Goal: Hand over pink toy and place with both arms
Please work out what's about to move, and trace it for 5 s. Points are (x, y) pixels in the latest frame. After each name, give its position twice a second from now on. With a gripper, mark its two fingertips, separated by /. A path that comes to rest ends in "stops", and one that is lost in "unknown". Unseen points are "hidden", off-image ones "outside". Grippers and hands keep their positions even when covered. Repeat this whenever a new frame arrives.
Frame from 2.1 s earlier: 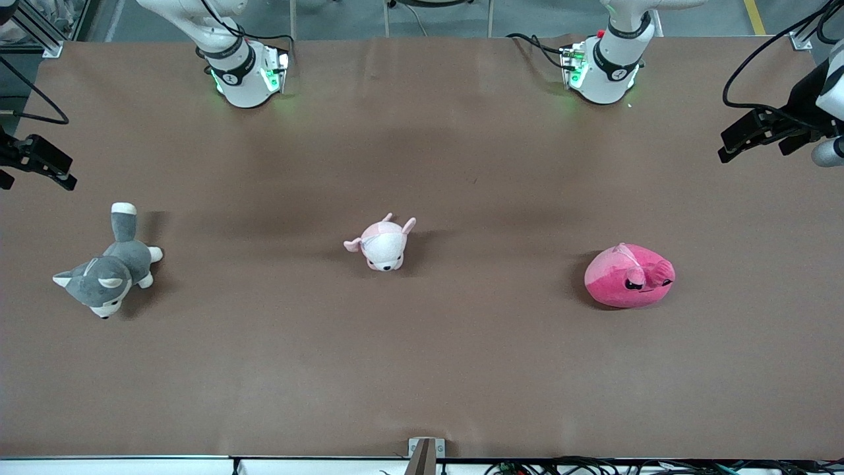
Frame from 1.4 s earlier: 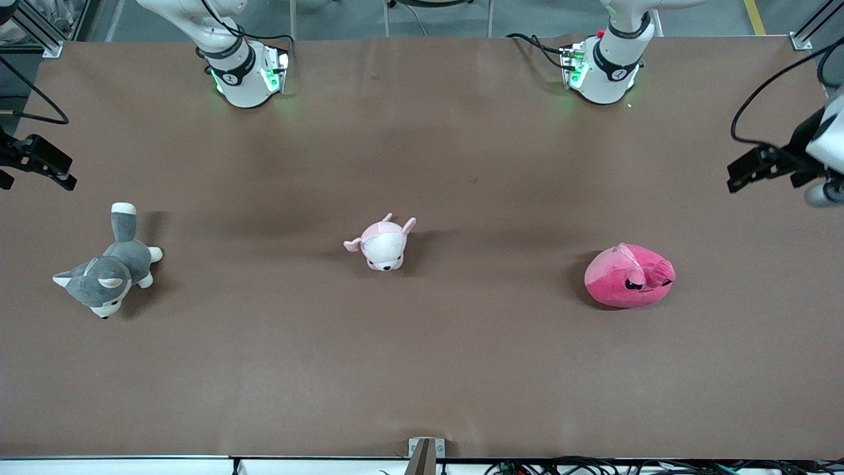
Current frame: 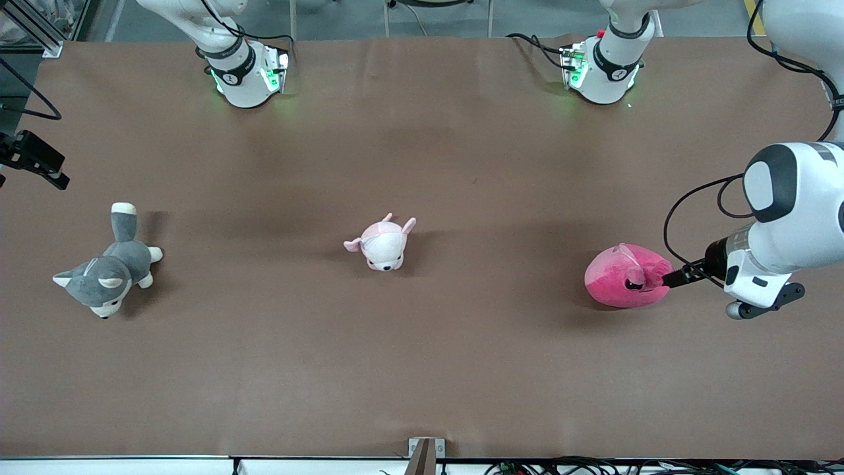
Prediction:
bright pink round plush toy: (629, 276) (629, 276) (629, 275) (624, 253) (543, 217) (433, 191) (348, 186) (339, 195) (329, 193) (324, 188) (323, 187)
robot's left gripper: (666, 282)/(697, 269) (655, 280)/(680, 268) (659, 276)/(667, 272) (656, 251)/(658, 249) (568, 204)/(571, 203) (446, 159)/(450, 159) (352, 160)/(356, 160) (332, 174)/(335, 173) (325, 168)/(328, 167) (319, 160)/(322, 160) (319, 161)/(322, 160)
robot's right gripper: (4, 184)/(64, 185) (7, 181)/(67, 182) (11, 178)/(70, 179) (15, 176)/(73, 177) (74, 182)/(119, 176) (179, 185)/(201, 181) (231, 167)/(251, 165) (255, 164)/(277, 162) (269, 160)/(292, 157) (271, 167)/(294, 164) (274, 170)/(297, 166)

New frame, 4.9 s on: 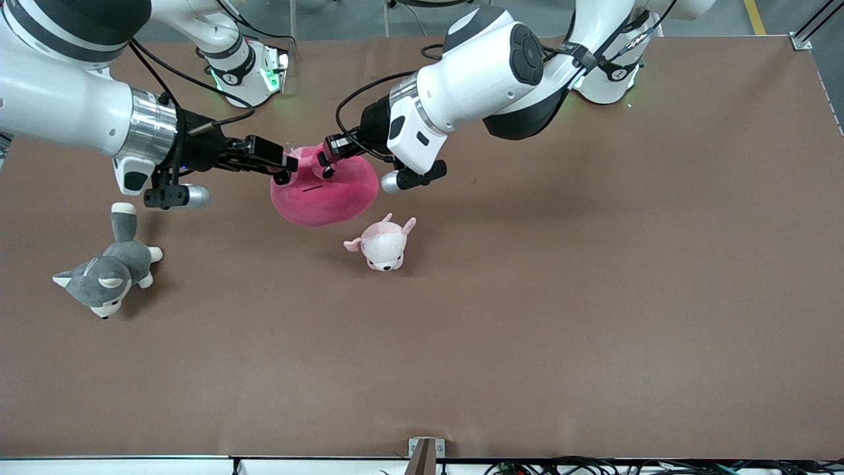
bright pink round plush toy: (324, 186) (317, 189) (309, 192) (304, 196) (287, 213) (244, 252) (227, 268) (236, 269) (239, 270) (242, 272) (234, 277)
robot's left gripper: (319, 161)/(322, 160) (319, 161)/(322, 160) (313, 157)/(321, 155) (307, 157)/(327, 153) (320, 171)/(361, 165) (424, 220)/(470, 212) (548, 235)/(601, 230) (637, 205)/(695, 205) (664, 159)/(721, 157) (677, 159)/(735, 157) (692, 162)/(749, 158)
robot's right gripper: (275, 169)/(297, 166) (276, 171)/(295, 168) (287, 168)/(290, 168) (284, 170)/(287, 169) (261, 189)/(264, 189) (214, 235)/(216, 235) (200, 253)/(202, 253) (206, 256)/(208, 256) (212, 258)/(213, 258) (212, 260)/(217, 259) (169, 266)/(191, 262)

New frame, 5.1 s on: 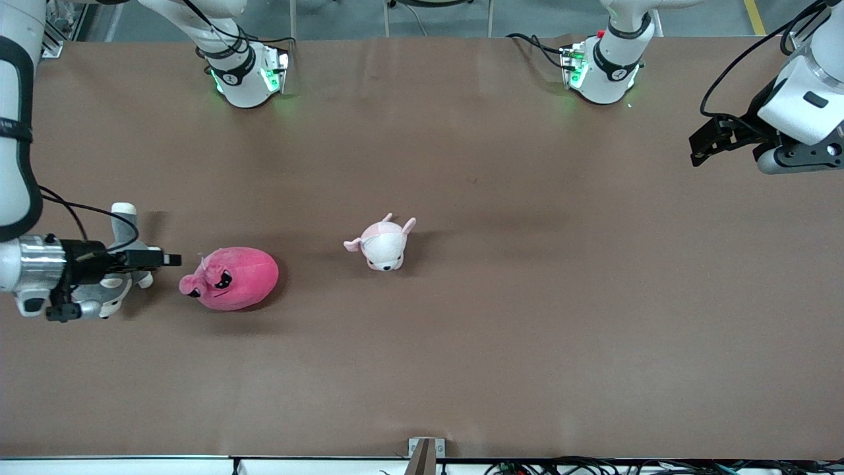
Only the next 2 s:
robot's right gripper: (154, 264)/(179, 260) (76, 243)/(116, 239) (7, 221)/(61, 223) outside/(46, 214) outside/(49, 202)

